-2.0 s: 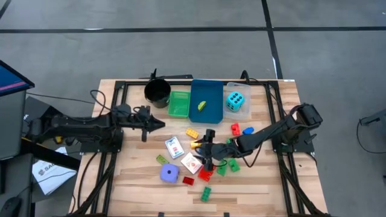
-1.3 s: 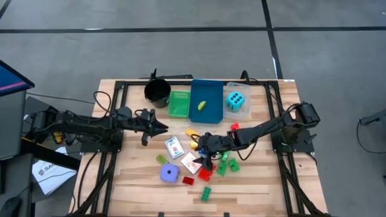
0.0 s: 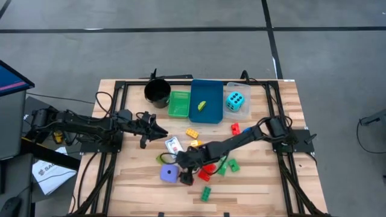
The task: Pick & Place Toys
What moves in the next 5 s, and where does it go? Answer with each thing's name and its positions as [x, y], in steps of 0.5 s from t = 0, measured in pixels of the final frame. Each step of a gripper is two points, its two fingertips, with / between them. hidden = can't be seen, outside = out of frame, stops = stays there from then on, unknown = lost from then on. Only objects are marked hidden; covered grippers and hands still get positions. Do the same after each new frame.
red playing card box: [190, 164] hidden hidden hidden hidden hidden [190, 162] [181, 172] [177, 176] stops
purple foam die: [169, 173] [169, 173] [169, 173] [169, 173] [169, 173] [169, 173] [169, 173] [163, 177] [160, 178] stops
robot's left gripper: [168, 133]/[167, 136] [168, 134]/[167, 136] [168, 133]/[167, 136] [168, 133]/[167, 136] [168, 133]/[167, 136] [168, 133]/[167, 136] [168, 133]/[167, 136] [168, 133]/[167, 136] [169, 131]/[168, 133] [169, 129]/[168, 132] [167, 121]/[168, 124]
robot's right gripper: [178, 176]/[181, 164] [185, 166]/[191, 155] [185, 165]/[192, 155] [187, 166]/[194, 155] [189, 169]/[196, 159] [190, 169]/[197, 159] [192, 169]/[200, 160] [180, 182]/[183, 174] [180, 164]/[181, 161] [178, 154]/[181, 147] [186, 145]/[191, 135]

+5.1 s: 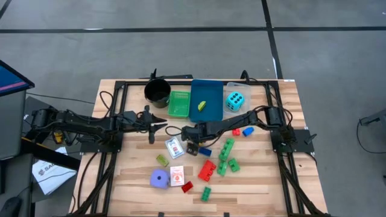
small yellow block: [196, 144] hidden hidden hidden hidden hidden hidden hidden [179, 93] [177, 96] [177, 101]
robot's left gripper: [167, 121]/[168, 124] [167, 121]/[168, 124] [167, 123]/[168, 125] [167, 123]/[168, 126] [167, 124]/[167, 126] [167, 120]/[168, 122] [167, 120]/[168, 122] [167, 117]/[168, 119] [167, 114]/[168, 117] [159, 119]/[159, 122] [154, 120]/[155, 123]
robot's right gripper: [190, 144]/[194, 134] [198, 139]/[198, 127] [203, 146]/[201, 135] [204, 145]/[202, 134] [202, 140]/[202, 135] [201, 132]/[202, 127] [199, 126]/[201, 121] [194, 96]/[198, 92] [175, 98]/[178, 93] [174, 98]/[177, 93] [173, 101]/[176, 96]

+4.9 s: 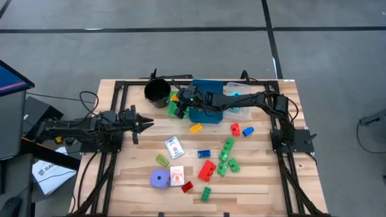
small yellow block: [176, 98] [179, 107] stops
robot's left gripper: [154, 120]/[155, 123] [155, 120]/[155, 123] [157, 119]/[157, 122] [159, 116]/[160, 119] [161, 116]/[161, 119] [165, 116]/[165, 118] [170, 122]/[170, 124] [172, 124]/[173, 125] [173, 121]/[173, 123] [172, 120]/[173, 122] [172, 118]/[172, 120]
robot's right gripper: [173, 100]/[176, 96] [173, 107]/[180, 96] [185, 120]/[190, 109] [213, 133]/[221, 124] [221, 139]/[228, 130] [216, 142]/[221, 133] [215, 133]/[221, 125] [213, 137]/[219, 132] [225, 144]/[231, 139] [227, 150]/[233, 146] [227, 154]/[233, 150]

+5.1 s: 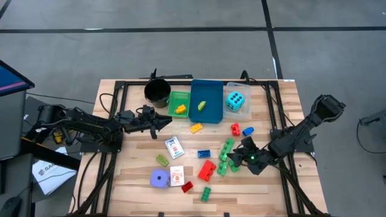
long green block: [227, 149] [225, 149] [224, 148] [221, 148] [218, 149] stops
robot's right gripper: [227, 154]/[233, 150] [221, 154]/[228, 151] [219, 150]/[226, 147] [221, 149]/[224, 148] [222, 147]/[222, 147] [222, 147]/[222, 147] [222, 147]/[223, 147] [221, 148]/[223, 147] [220, 149]/[221, 148] [220, 149]/[222, 148] [221, 153]/[222, 152]

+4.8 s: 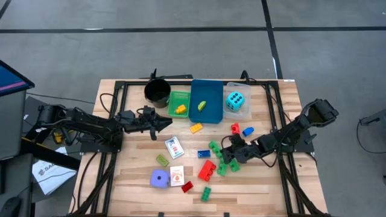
long green block: [217, 151] [217, 151] [217, 148] [214, 132] [210, 116] [205, 99] [197, 111] [191, 121] [188, 125] [182, 129] [174, 131]
robot's left gripper: [173, 120]/[173, 122] [173, 120]/[173, 122] [173, 120]/[173, 122] [173, 123]/[173, 125] [173, 134]/[173, 136] [171, 133]/[171, 136] [171, 113]/[171, 116] [171, 112]/[172, 120] [172, 116]/[172, 127] [176, 120]/[175, 132] [178, 120]/[178, 132]
robot's right gripper: [220, 151]/[222, 150] [221, 154]/[222, 153] [220, 151]/[220, 151] [212, 138]/[212, 138] [215, 119]/[215, 119] [206, 106]/[206, 106] [199, 118]/[199, 118] [195, 127]/[195, 127] [193, 132]/[193, 132] [187, 135]/[187, 135] [179, 134]/[179, 134]

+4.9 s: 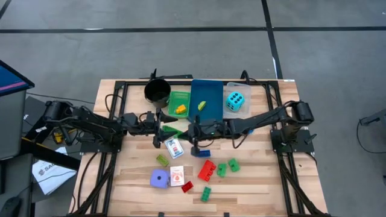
long green block: [174, 131] [174, 129] [173, 128] [173, 127] [173, 126] [172, 122] [169, 109] [165, 102] [172, 102] [175, 110] [176, 111]
robot's left gripper: [178, 120]/[178, 132] [177, 119]/[177, 131] [177, 119]/[177, 131] [177, 118]/[178, 129] [177, 121]/[177, 126] [177, 121]/[177, 126] [173, 105]/[175, 110] [172, 98]/[174, 102] [180, 96]/[184, 101] [176, 93]/[182, 101] [177, 123]/[176, 134]
robot's right gripper: [178, 137]/[178, 137] [179, 133]/[179, 133] [178, 134]/[178, 134] [177, 133]/[177, 133] [177, 131]/[177, 131] [177, 136]/[178, 131] [185, 130]/[190, 120] [194, 135]/[200, 126] [196, 141]/[203, 133] [197, 141]/[203, 132] [197, 150]/[201, 140]

